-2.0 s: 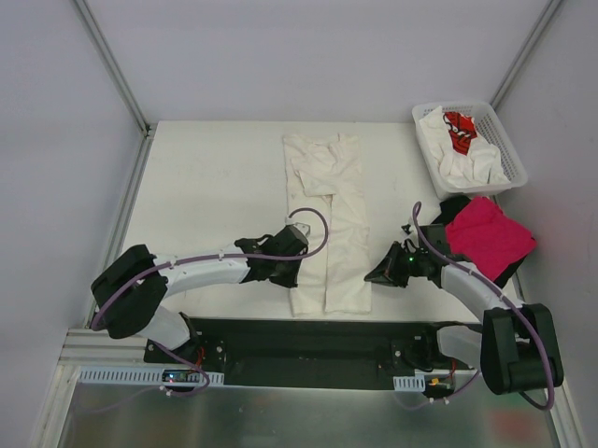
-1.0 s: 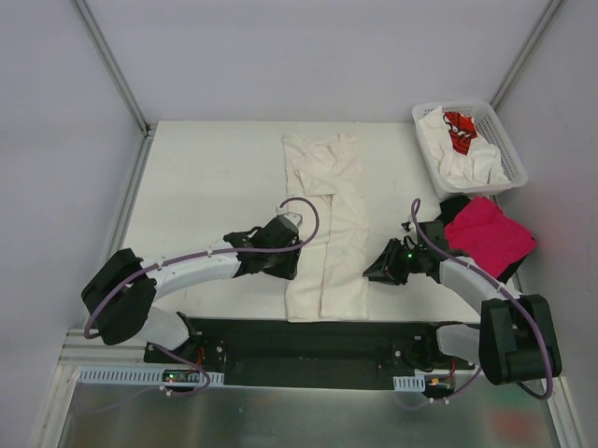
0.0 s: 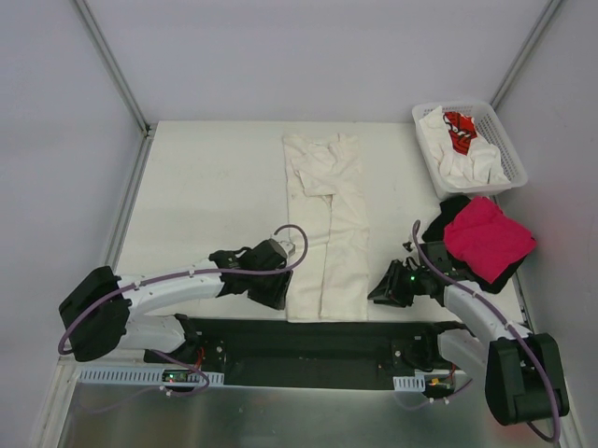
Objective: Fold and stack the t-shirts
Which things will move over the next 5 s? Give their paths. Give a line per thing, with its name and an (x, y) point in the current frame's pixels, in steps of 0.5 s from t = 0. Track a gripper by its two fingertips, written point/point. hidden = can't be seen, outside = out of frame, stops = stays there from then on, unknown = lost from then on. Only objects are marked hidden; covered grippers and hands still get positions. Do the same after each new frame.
white t-shirt: (326, 229) (326, 229) (326, 229) (326, 229) (326, 229) (326, 229) (326, 229) (326, 227) (326, 224) (326, 220) (325, 211)
robot's left gripper: (273, 302)/(284, 307) (280, 309)/(291, 314) (283, 311)/(293, 316) (282, 308)/(292, 312) (283, 310)/(292, 314) (289, 308)/(298, 312) (293, 308)/(301, 311) (293, 305)/(297, 307) (291, 292)/(294, 293) (293, 287)/(295, 288) (284, 269)/(287, 270)
robot's right gripper: (369, 297)/(373, 300) (364, 304)/(369, 307) (359, 310)/(365, 312) (356, 310)/(361, 313) (356, 310)/(361, 313) (354, 309)/(359, 312) (356, 310)/(357, 310) (357, 309)/(357, 309) (357, 307)/(357, 307) (354, 293)/(354, 293) (354, 275)/(354, 275)

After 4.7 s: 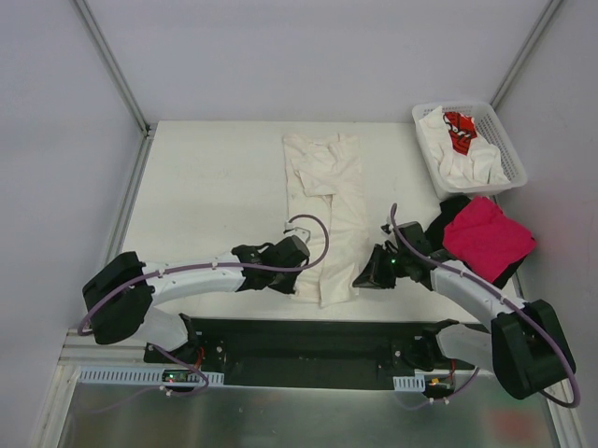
white t-shirt: (325, 217) (324, 205) (324, 200) (323, 198) stops
robot's left gripper: (290, 283)/(293, 284) (280, 253)/(283, 254) (278, 249)/(281, 250) (274, 221)/(277, 221) (278, 219)/(281, 220) (278, 214)/(280, 214) (281, 210)/(283, 211) (274, 196)/(277, 197) (261, 185)/(267, 184) (293, 204)/(297, 203) (294, 203)/(299, 202)
robot's right gripper: (354, 284)/(354, 284) (354, 264)/(354, 264) (350, 236)/(350, 236) (353, 219)/(353, 219) (356, 211)/(356, 211) (356, 197)/(356, 197) (351, 191)/(354, 195) (353, 190)/(358, 195) (358, 189)/(364, 194) (362, 197)/(368, 201) (362, 196)/(368, 200)

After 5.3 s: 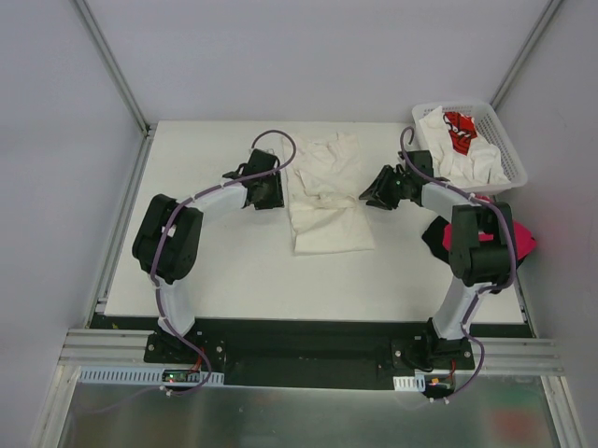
robot's left gripper: (274, 206)/(283, 205) (272, 202)/(281, 200) (278, 198)/(286, 196) (278, 203)/(286, 202) (277, 203)/(285, 202) (292, 201)/(299, 200) (288, 212)/(295, 210) (284, 209)/(291, 207) (286, 209)/(293, 207) (289, 206)/(295, 204) (291, 206)/(297, 204)
robot's right gripper: (361, 197)/(367, 202) (356, 192)/(362, 197) (349, 191)/(355, 196) (353, 180)/(355, 181) (354, 182)/(358, 186) stops

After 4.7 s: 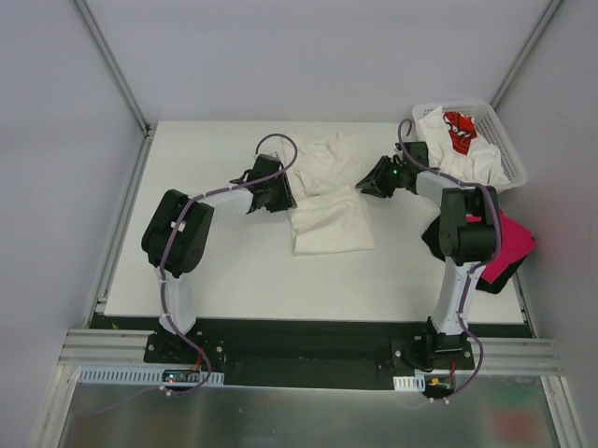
robot's left gripper: (290, 207)/(296, 205) (291, 207)/(297, 205) (291, 207)/(297, 205) (292, 208)/(297, 206) (291, 206)/(295, 205) (283, 180)/(287, 178) (275, 206)/(285, 203) (289, 209)/(297, 206) (290, 212)/(297, 208) stops

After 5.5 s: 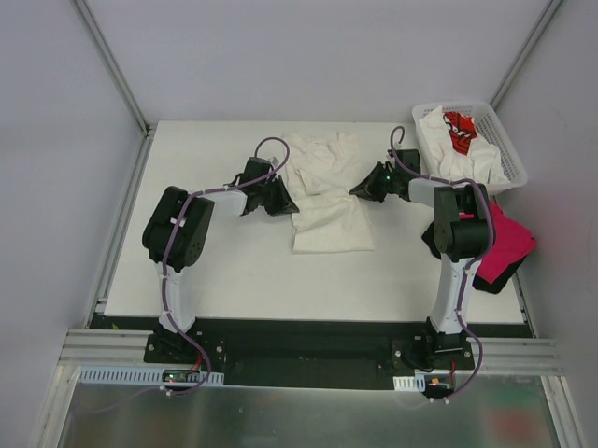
robot's left gripper: (299, 209)/(299, 209) (297, 209)/(298, 209) (296, 197)/(296, 197) (296, 189)/(297, 188) (298, 184)/(299, 184) (301, 181)/(303, 181) (300, 185)/(301, 184) (299, 182)/(301, 182) (297, 171)/(300, 170) (297, 171)/(299, 171) (295, 183)/(297, 182)
robot's right gripper: (351, 192)/(351, 192) (351, 193)/(351, 193) (352, 192)/(352, 192) (354, 190)/(354, 190) (355, 182)/(355, 182) (356, 180)/(356, 180) (357, 181)/(357, 181) (357, 181)/(357, 181) (362, 174)/(362, 174) (358, 173)/(363, 178) (379, 153)/(384, 158)

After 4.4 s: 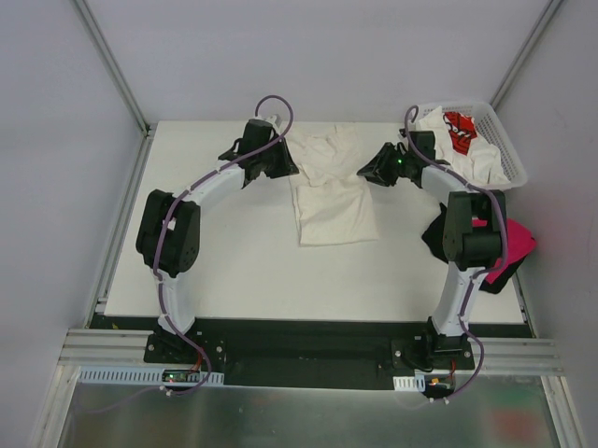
robot's left gripper: (297, 171)/(299, 171) (296, 179)/(298, 179) (297, 191)/(299, 190) (308, 228)/(310, 228) (297, 241)/(300, 241) (293, 251)/(296, 251) (291, 238)/(294, 238) (292, 238)/(306, 236) (297, 242)/(310, 239) (305, 239)/(317, 236) (307, 238)/(318, 235)
robot's right gripper: (359, 173)/(364, 177) (373, 157)/(379, 162) (368, 192)/(369, 193) (363, 218)/(369, 223) (376, 213)/(384, 222) (373, 218)/(381, 227) (372, 220)/(379, 229) (372, 221)/(378, 229) (371, 222)/(378, 230) (367, 223)/(374, 231) (366, 226)/(373, 234)

